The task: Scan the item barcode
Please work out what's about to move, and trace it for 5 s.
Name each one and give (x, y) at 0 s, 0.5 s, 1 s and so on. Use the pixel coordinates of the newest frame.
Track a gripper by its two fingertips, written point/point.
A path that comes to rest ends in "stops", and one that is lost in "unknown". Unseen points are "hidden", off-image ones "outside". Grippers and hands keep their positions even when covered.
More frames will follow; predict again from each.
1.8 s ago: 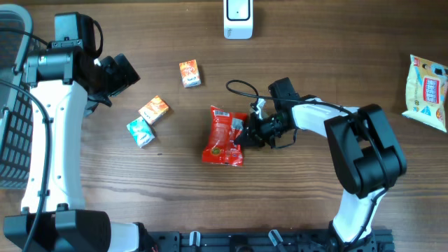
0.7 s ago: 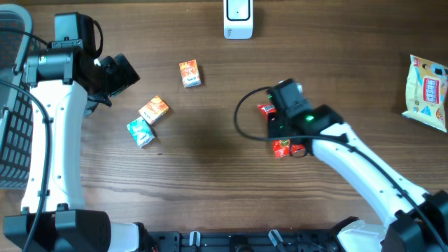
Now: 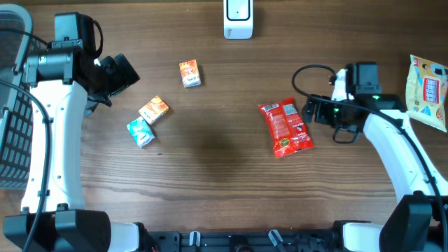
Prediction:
red candy bag: (286, 127) (286, 127) (286, 127) (286, 127) (287, 127) (291, 126) (282, 124) (263, 123) (257, 124) (256, 124) (251, 116)
robot's left gripper: (98, 101)/(130, 79) (126, 98)/(156, 76) (234, 135)/(260, 131) (259, 139)/(284, 132) (269, 134)/(289, 125) (282, 135)/(285, 133) (282, 135)/(282, 135) (249, 135)/(249, 135) (248, 137)/(248, 137) (247, 139)/(247, 139) (239, 143)/(239, 142)
robot's right gripper: (303, 111)/(334, 120) (301, 112)/(331, 120) (296, 107)/(324, 117) (302, 103)/(326, 116) (302, 103)/(326, 116) (302, 105)/(325, 116) (293, 114)/(314, 125) (282, 118)/(297, 128) (251, 121)/(265, 128) (256, 126)/(257, 126) (257, 125)/(257, 125)

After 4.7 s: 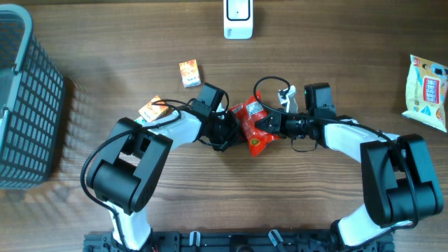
red candy bag: (255, 124) (249, 112) (242, 99) (249, 85) (268, 36) (270, 22) (244, 2) (242, 3) (392, 30) (432, 58) (433, 68)
robot's left gripper: (247, 140)/(247, 140) (226, 137)/(228, 134) (161, 124)/(188, 103) (139, 126)/(165, 103) stops
robot's right gripper: (256, 126)/(257, 126) (256, 122)/(257, 122) (248, 105)/(248, 104) (255, 89)/(256, 89) (281, 54)/(283, 54) (271, 27)/(272, 26) outside (245, 3)/(245, 2) (396, 29)/(397, 28) (435, 60)/(442, 58) (422, 69)/(447, 61)

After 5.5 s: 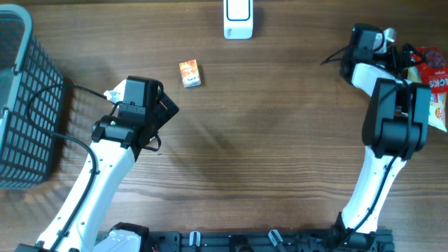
robot's right gripper: (401, 72)/(426, 59) (337, 56)/(373, 56) (292, 77)/(318, 93) (275, 93)/(299, 108) (239, 103)/(268, 109) (217, 110)/(247, 114) (221, 107)/(253, 111) stops

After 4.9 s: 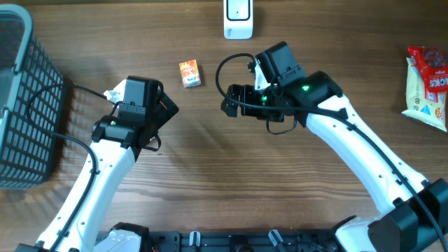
teal tissue pack: hidden hidden hidden hidden hidden hidden (205, 125) (207, 126) (207, 126) (207, 130) (216, 132)
robot's left gripper: (138, 126)/(165, 103) (154, 121)/(179, 99) (113, 150)/(140, 125) (126, 148)/(150, 127) (147, 142)/(149, 141) (155, 128)/(155, 128) (204, 128)/(205, 128) (198, 140)/(219, 133) (129, 120)/(161, 99) (112, 127)/(145, 106) (98, 136)/(131, 111)
robot's right gripper: (222, 106)/(254, 111) (223, 104)/(254, 113) (229, 97)/(261, 111) (231, 98)/(262, 111) (231, 100)/(263, 112) (231, 99)/(263, 111) (235, 95)/(267, 107) (249, 82)/(280, 95) (234, 82)/(236, 82) (199, 128)/(199, 128) (216, 123)/(216, 123)

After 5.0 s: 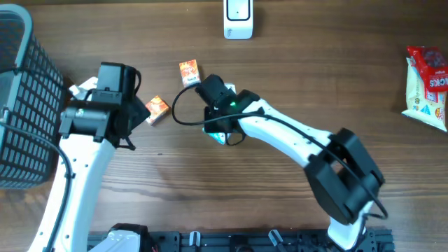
teal tissue pack: (216, 132) (217, 132) (220, 134) (222, 135) (223, 137) (225, 140) (228, 141) stops
robot's left gripper: (98, 136)/(131, 111) (89, 141)/(119, 113) (85, 143)/(114, 113) stops
robot's right gripper: (216, 123)/(216, 123) (223, 131)/(224, 131) (221, 127)/(221, 127) (214, 125)/(215, 125) (218, 130)/(220, 130) (229, 144)/(235, 145) (235, 141)/(241, 142) (223, 117)/(256, 108) (227, 130)/(246, 120) (226, 136)/(242, 133) (229, 141)/(236, 139)

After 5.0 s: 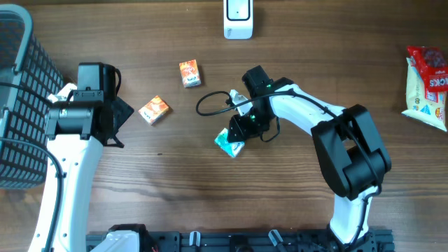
teal tissue pack: (230, 143) (232, 148) (235, 107) (255, 74) (247, 74) (242, 73) (243, 70) (248, 64) hidden hidden hidden
robot's left gripper: (85, 143)/(113, 113) (85, 143)/(113, 113) (85, 143)/(113, 114) (85, 144)/(113, 114) (85, 144)/(113, 114) (85, 143)/(113, 114) (95, 138)/(121, 109) stops
robot's right gripper: (229, 141)/(236, 139) (235, 145)/(236, 145) (240, 105)/(241, 106) (259, 75)/(258, 76) (246, 78)/(246, 79) (246, 73)/(246, 74) (245, 71)/(245, 72) (264, 61)/(265, 62) outside (245, 0)/outside outside

